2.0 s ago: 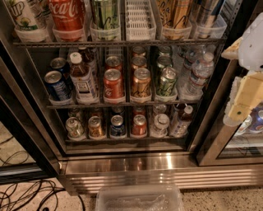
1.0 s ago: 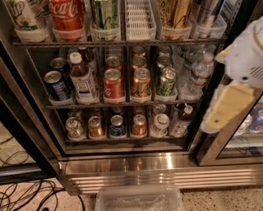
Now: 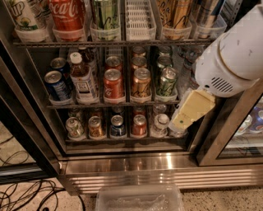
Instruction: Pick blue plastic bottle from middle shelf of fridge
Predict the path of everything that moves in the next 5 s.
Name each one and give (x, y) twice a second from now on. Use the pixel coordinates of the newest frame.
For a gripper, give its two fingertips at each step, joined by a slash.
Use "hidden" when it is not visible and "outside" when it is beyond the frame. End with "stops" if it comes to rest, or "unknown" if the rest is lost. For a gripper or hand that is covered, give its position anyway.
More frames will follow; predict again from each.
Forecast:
robot gripper: (171, 129)/(198, 66) (141, 142)/(176, 80) (104, 159)/(142, 97) (79, 158)/(124, 95) (70, 157)/(118, 94) (65, 155)/(114, 100) (63, 153)/(115, 105) (65, 141)/(122, 101) (61, 128)/(120, 96) (61, 118)/(122, 93) (61, 109)/(123, 90)

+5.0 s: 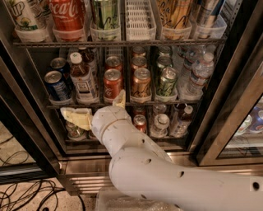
robot gripper: (61, 109)/(123, 90) (60, 106)/(122, 89) (56, 108)/(118, 89) (58, 109)/(118, 87) (61, 106)/(114, 86) (63, 102)/(110, 84) (64, 99)/(107, 82) (67, 96)/(103, 83) (67, 95)/(96, 84) (64, 92)/(94, 82) (64, 90)/(93, 81)

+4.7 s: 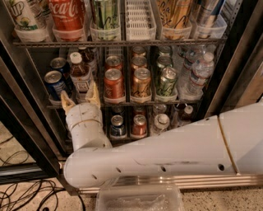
tea bottle with white cap: (83, 79) (83, 79) (83, 79) (83, 79) (83, 79) (83, 78) (82, 78) (83, 78) (84, 76) (85, 75) (85, 73)
robot gripper: (63, 91)/(93, 82) (65, 90)/(94, 80) (66, 88)/(95, 79) (69, 86)/(97, 78) (69, 85)/(98, 77) (70, 85)/(97, 78) (71, 85)/(96, 78) (72, 85)/(96, 78) (73, 83)/(97, 77) (74, 82)/(98, 77) (73, 80)/(98, 75)

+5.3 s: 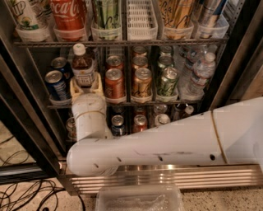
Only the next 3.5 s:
tea bottle with white cap: (84, 71) (84, 71) (85, 72) (85, 76) (84, 87) (86, 100) (89, 105) (95, 105)
tea bottle with white cap: (87, 69) (86, 71) (85, 73) (85, 74) (83, 77) stops
robot gripper: (73, 79)/(97, 73) (72, 79)/(98, 73) (74, 80)/(100, 73) (73, 83)/(99, 76) (70, 92)/(97, 87) (71, 104)/(99, 100) (73, 110)/(101, 105) (79, 108)/(108, 105)

